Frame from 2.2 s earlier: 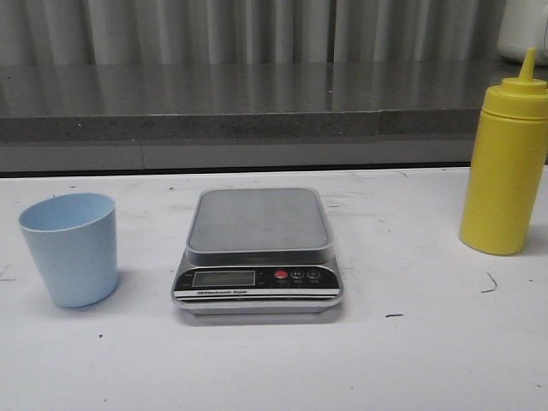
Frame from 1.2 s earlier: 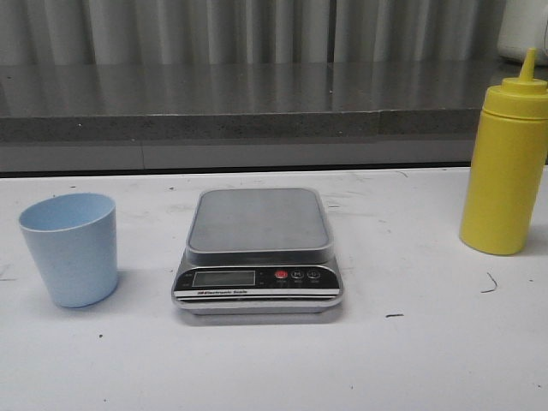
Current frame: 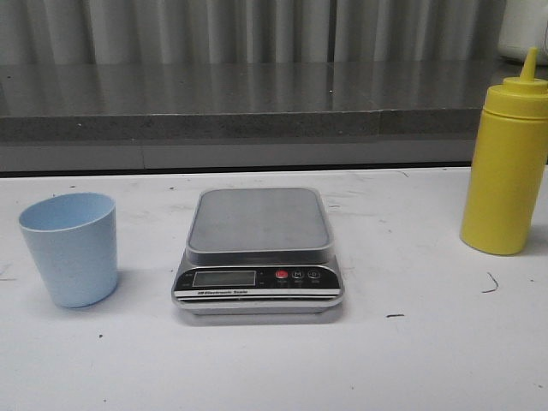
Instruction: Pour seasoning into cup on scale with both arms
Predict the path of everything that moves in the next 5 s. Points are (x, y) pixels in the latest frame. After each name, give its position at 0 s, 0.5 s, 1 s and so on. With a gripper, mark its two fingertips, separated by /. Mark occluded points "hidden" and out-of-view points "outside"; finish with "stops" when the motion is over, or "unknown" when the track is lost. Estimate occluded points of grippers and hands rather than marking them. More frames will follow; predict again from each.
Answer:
light blue cup: (71, 249) (71, 249) (71, 249) (71, 249) (71, 249) (71, 249) (71, 249) (72, 248) (81, 231) (140, 161) (230, 127)
robot's left gripper: outside outside outside outside outside outside outside/(13, 171) (9, 232)/(58, 232) (38, 233)/(43, 233) (117, 125)/(119, 125) (212, 124)/(214, 124)

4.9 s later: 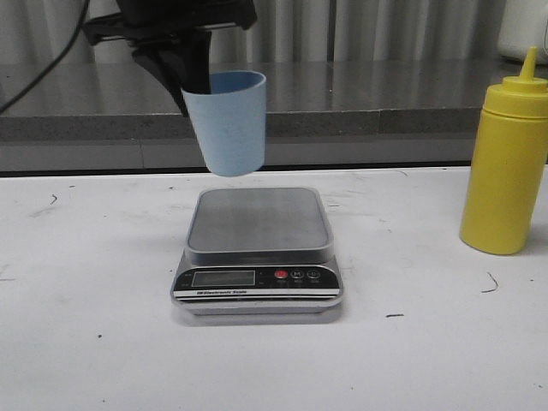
light blue cup: (228, 122) (237, 143) (247, 163) (253, 176) stops
robot's left gripper: (198, 113)/(200, 113) (228, 153)/(230, 153) (223, 160)/(231, 160) (209, 146)/(246, 148) (131, 6)/(173, 3) outside outside stops
robot's right gripper: outside outside outside outside outside outside outside outside outside (533, 194)/outside (496, 196)/outside

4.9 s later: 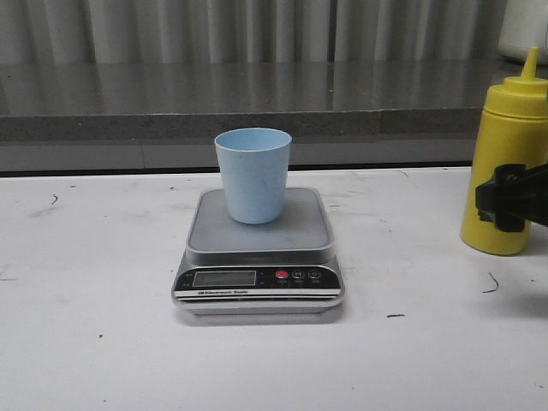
yellow squeeze bottle: (507, 164) (507, 163) (506, 161) (494, 149) (478, 133) (417, 89) (374, 61) (380, 67) (366, 60) (363, 85) (363, 91)
robot's right gripper: (497, 199)/outside (480, 176)/outside (459, 171)/(522, 173) (468, 171)/(519, 170) (460, 167)/(496, 131) (392, 104)/(408, 59) (370, 101)/(382, 58) (379, 112)/(385, 68) (372, 99)/(368, 52) (371, 116)/(355, 73) (370, 117)/(353, 73)

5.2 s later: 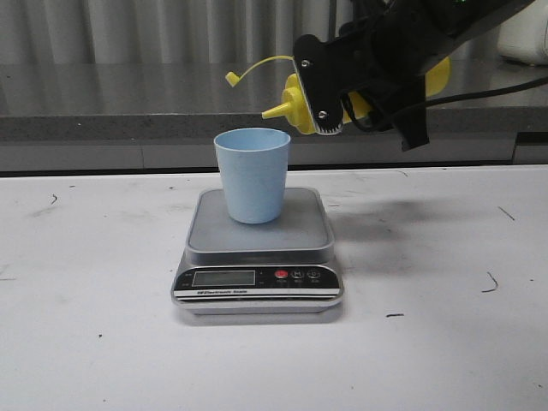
yellow squeeze bottle: (363, 90) (424, 76) (501, 66) (494, 115) (473, 141) (472, 147) (472, 152) stops
robot's right gripper: (370, 117)/(353, 73) (421, 80)/(437, 36) (478, 94)/(522, 81) (453, 137)/(496, 132) (429, 161)/(468, 154) (433, 166)/(476, 161) (474, 156)/(525, 152) outside outside stops

